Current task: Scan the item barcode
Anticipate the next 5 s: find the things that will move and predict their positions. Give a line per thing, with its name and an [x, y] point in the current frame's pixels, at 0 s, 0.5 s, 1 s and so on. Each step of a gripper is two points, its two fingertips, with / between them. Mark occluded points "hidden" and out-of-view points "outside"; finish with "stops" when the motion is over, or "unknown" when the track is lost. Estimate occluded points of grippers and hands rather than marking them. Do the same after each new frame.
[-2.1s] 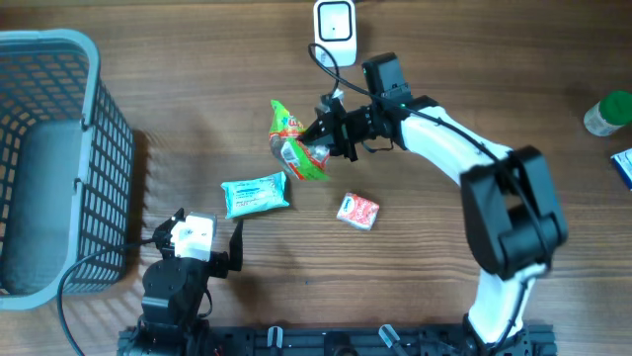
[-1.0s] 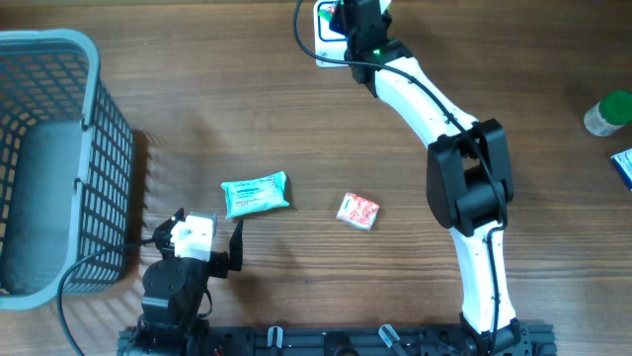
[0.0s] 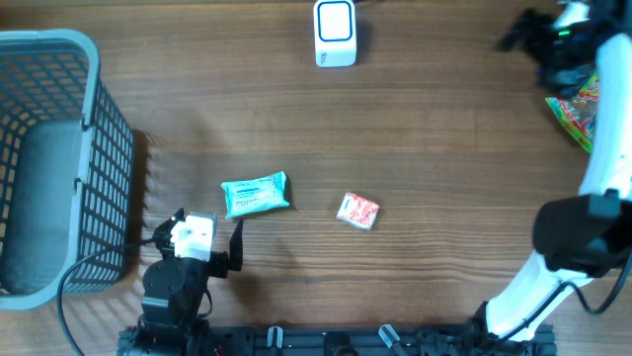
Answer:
small red and white packet: [357, 211] [357, 211] [357, 211] hidden [213, 143] [246, 96] [303, 19] [335, 19] hidden [602, 163] [602, 163]
robot's right gripper: [486, 52]/[527, 84] [321, 199]/[357, 206] [345, 214]/[352, 217] [279, 124]/[281, 123] [242, 172]/[241, 169] [251, 104]/[253, 106] [317, 17]/[317, 20] [347, 11]/[347, 14] [603, 109]/[604, 112] [481, 86]/[513, 121] [264, 165]/[293, 187]

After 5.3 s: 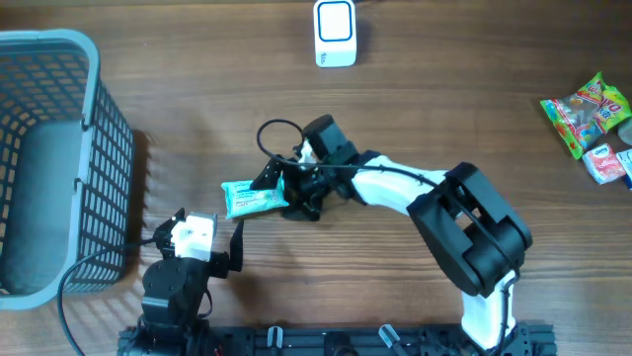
teal wipes pack: [255, 195] [282, 204] [317, 213] [334, 204] [324, 157] [291, 51] [305, 8] [385, 14] [449, 58] [504, 110] [526, 131]
robot's right gripper: [254, 188]/[284, 213] [268, 187]/[270, 188] [315, 220]/[316, 223] [355, 197]/[355, 199] [345, 192]/[346, 194] [309, 59]/[310, 61] [318, 15]/[318, 16] [362, 20]/[362, 22] [544, 127]/[550, 151] [609, 72]/outside [541, 162]/[595, 167]

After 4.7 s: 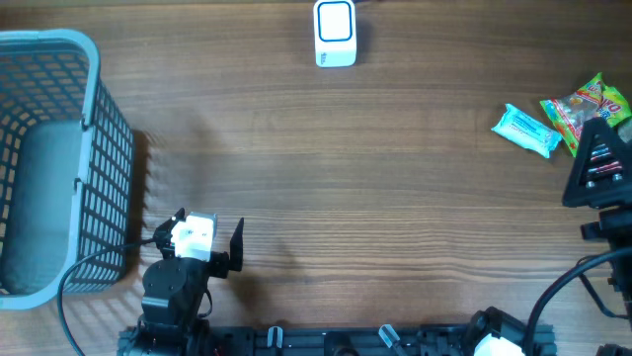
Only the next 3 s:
robot's left gripper: [187, 211]/[238, 220] [187, 211]/[238, 220] [187, 211]/[238, 220] [187, 211]/[238, 220] [187, 211]/[238, 220] [157, 189]/[213, 189] [157, 189]/[212, 189]
robot's right gripper: [596, 117]/outside [505, 194]/[565, 181] [459, 178]/[503, 182] [451, 182]/[503, 180] stops

